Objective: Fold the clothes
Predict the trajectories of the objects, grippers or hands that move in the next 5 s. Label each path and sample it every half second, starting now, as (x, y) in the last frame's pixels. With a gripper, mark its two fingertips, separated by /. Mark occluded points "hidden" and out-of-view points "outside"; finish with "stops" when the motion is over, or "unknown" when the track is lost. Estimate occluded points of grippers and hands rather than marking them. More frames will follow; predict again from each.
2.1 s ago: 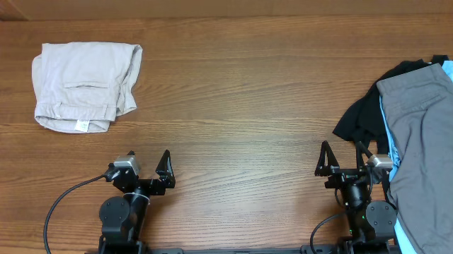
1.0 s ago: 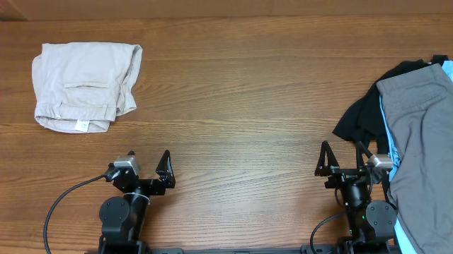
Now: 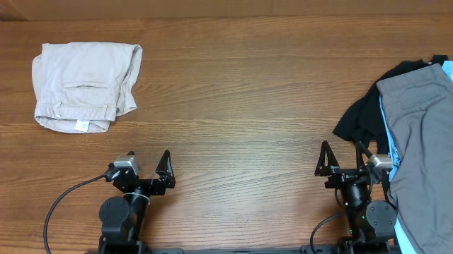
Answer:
robot's right gripper: (325, 143)/(357, 143) (325, 143)/(357, 143) (326, 141)/(359, 142) (355, 137)/(390, 140) (382, 104)/(435, 116) (373, 85)/(409, 90) (404, 79)/(441, 92) (383, 82)/(411, 89) (379, 87)/(403, 92) (384, 89)/(407, 94) (378, 93)/(404, 99)

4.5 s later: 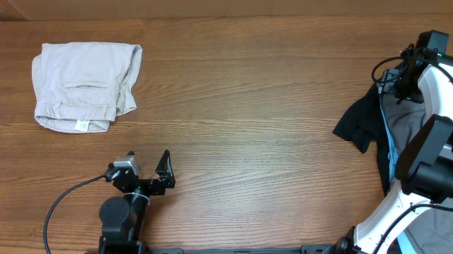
grey shorts: (426, 155) (426, 155) (426, 155) (426, 155) (426, 155) (426, 155) (426, 155) (427, 154) (421, 147) (378, 139) (316, 146)
robot's right gripper: (384, 89)/(407, 94) (378, 93)/(404, 99) (376, 96)/(401, 102) (379, 96)/(398, 101) (384, 100)/(392, 102) (387, 97)/(393, 99) (383, 94)/(394, 97) (388, 95)/(388, 95) (406, 69)/(406, 69) (309, 70)/(309, 70) (230, 100)/(230, 100)

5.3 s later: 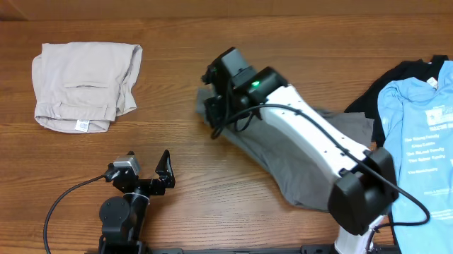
grey shorts: (297, 148) (275, 151) (275, 151) (275, 151) (275, 151) (275, 151) (275, 151) (275, 151) (275, 151) (270, 147) (267, 145)
robot's left gripper: (134, 153)/(166, 151) (134, 153)/(166, 151) (134, 153)/(166, 151) (121, 155)/(154, 147) (108, 159)/(141, 147) (161, 155)/(189, 163) (158, 140)/(190, 145) (193, 107)/(218, 111) (221, 130)/(221, 130) (209, 123)/(209, 123) (206, 123)/(206, 123)
robot's right gripper: (210, 119)/(210, 119) (184, 131)/(200, 127) (233, 121)/(257, 121) (297, 116)/(329, 125) (322, 135)/(330, 138) (323, 142)/(323, 142) (321, 141)/(323, 142) (321, 141)/(323, 142) (321, 140)/(323, 141) (311, 131)/(313, 132) (292, 121)/(293, 121)

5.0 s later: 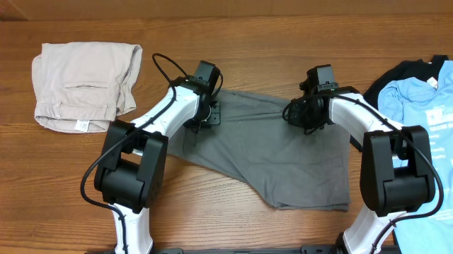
robot's left gripper: (206, 123)/(206, 123) (213, 104)/(213, 104) (208, 111)/(208, 111) (197, 113)/(197, 113) (196, 113)/(196, 113) (182, 117)/(198, 115) (175, 119)/(198, 116) (174, 119)/(199, 116) (174, 119)/(200, 116) (168, 102)/(198, 100) (157, 96)/(183, 97)
robot's right gripper: (292, 121)/(293, 121) (316, 121)/(316, 121) (330, 129)/(330, 129) (321, 122)/(321, 122) (306, 119)/(309, 119) (324, 98)/(337, 102) (321, 92)/(336, 98) (314, 103)/(328, 107) (315, 110)/(319, 110) stops

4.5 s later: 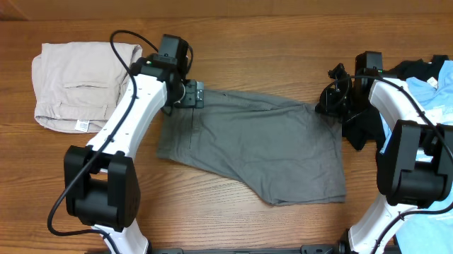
robot's left gripper: (168, 102)/(198, 100) (157, 96)/(183, 97) (167, 103)/(186, 105) (173, 95)/(186, 96) (182, 94)/(185, 94) (177, 97)/(177, 97) (180, 104)/(180, 104) (212, 125)/(214, 126) (210, 124)/(211, 124) (206, 117)/(206, 117) (206, 116)/(207, 116)

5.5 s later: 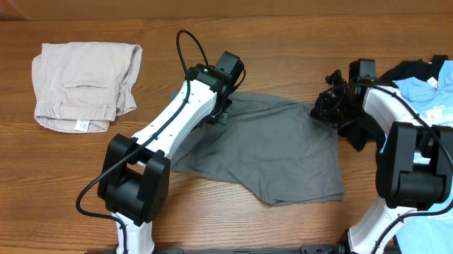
grey shorts: (257, 143) (256, 149) (256, 145) (257, 131) (257, 116) (256, 114) (254, 114) (251, 116) (248, 116) (249, 112) (256, 83)
robot's left gripper: (206, 116)/(207, 116) (191, 118)/(191, 118) (191, 137)/(191, 137) (193, 135)/(194, 135) (197, 107)/(197, 107) (196, 100)/(196, 100) (182, 91)/(182, 91) (168, 128)/(168, 128) (177, 161)/(178, 161) (181, 147)/(181, 147) (185, 110)/(185, 110)
robot's right gripper: (312, 114)/(312, 114) (315, 128)/(315, 128) (313, 150)/(313, 150) (312, 150)/(312, 150) (316, 117)/(316, 117) (314, 107)/(314, 107) (325, 107)/(326, 107) (327, 141)/(327, 141) (315, 169)/(315, 169) (315, 153)/(315, 153) (320, 117)/(320, 117)

